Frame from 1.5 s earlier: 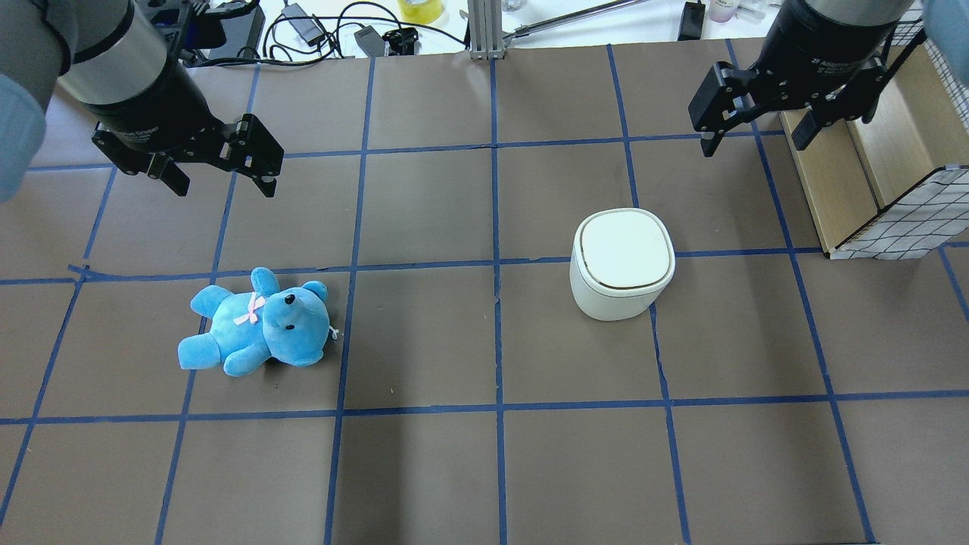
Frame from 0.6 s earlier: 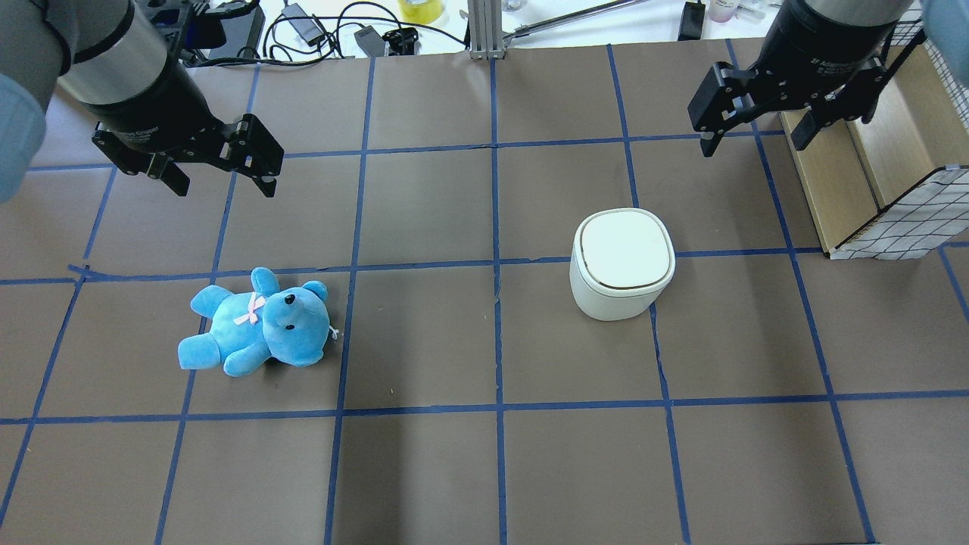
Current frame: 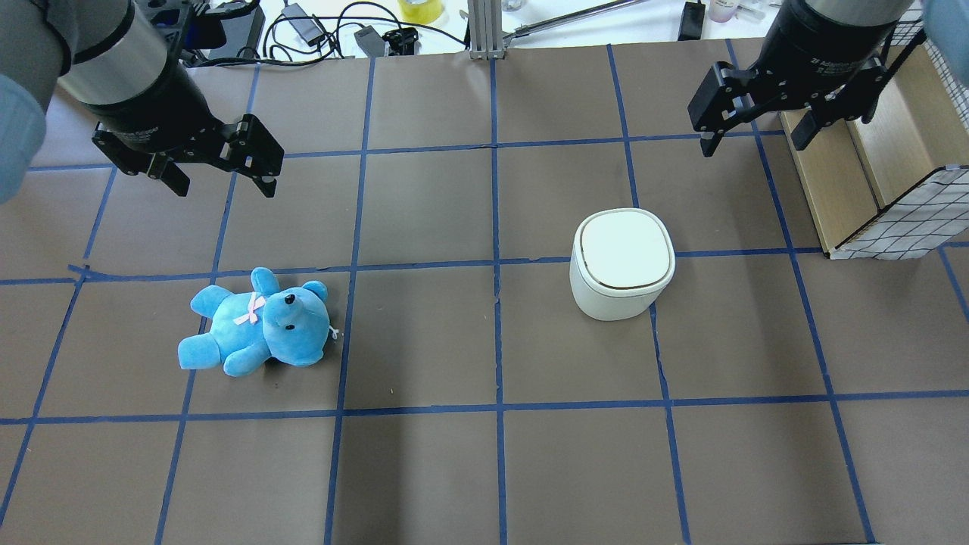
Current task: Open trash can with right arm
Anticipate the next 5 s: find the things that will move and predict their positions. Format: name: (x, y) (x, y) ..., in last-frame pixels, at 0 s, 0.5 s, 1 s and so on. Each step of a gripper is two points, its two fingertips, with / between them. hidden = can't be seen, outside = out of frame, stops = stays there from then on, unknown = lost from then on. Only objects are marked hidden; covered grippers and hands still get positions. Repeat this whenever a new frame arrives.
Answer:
robot's right gripper: (709, 149)/(794, 143) (691, 147)/(776, 144) (627, 166)/(679, 166) (632, 195)/(632, 195) (649, 206)/(649, 206) (653, 217)/(653, 217) (656, 220)/(656, 220) (656, 225)/(656, 225) (652, 230)/(652, 230) stops

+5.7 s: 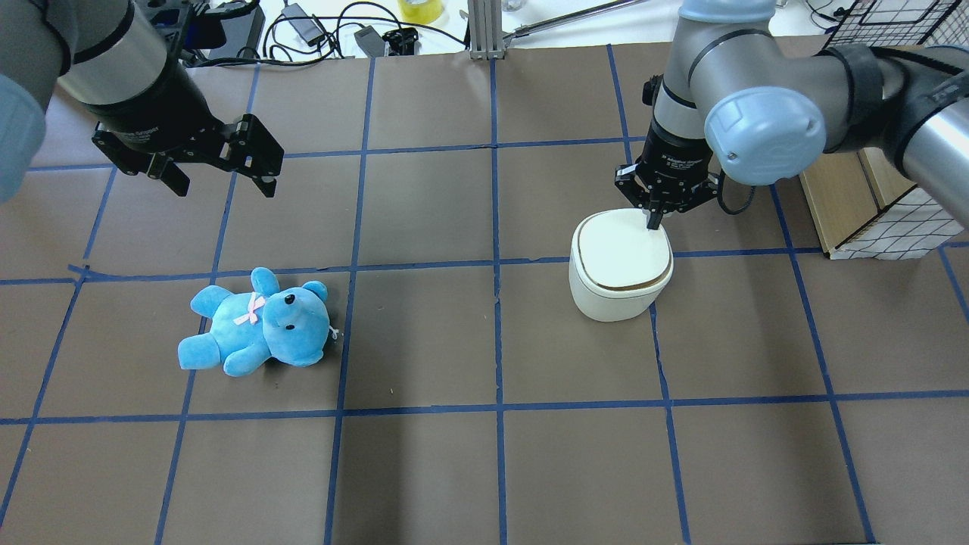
robot's right gripper: (654, 223)/(654, 223) (672, 210)/(672, 210) (713, 173)/(714, 173) (687, 118)/(751, 113) (670, 78)/(749, 61) (634, 92)/(707, 85) (643, 119)/(716, 112) (648, 149)/(723, 142) (654, 160)/(731, 153) (658, 162)/(734, 154) (662, 160)/(739, 152)

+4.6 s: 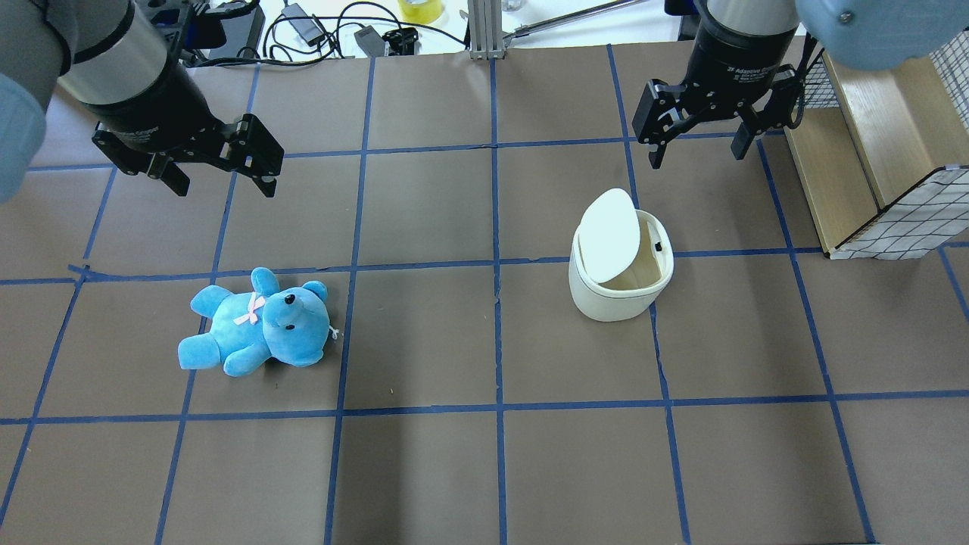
robot's right gripper: (658, 162)/(735, 154) (663, 159)/(741, 151) (679, 151)/(764, 144) (679, 149)/(765, 143) (675, 140)/(760, 134) (671, 140)/(755, 135) (654, 138)/(736, 138) (656, 142)/(739, 141) (659, 160)/(741, 159) stops

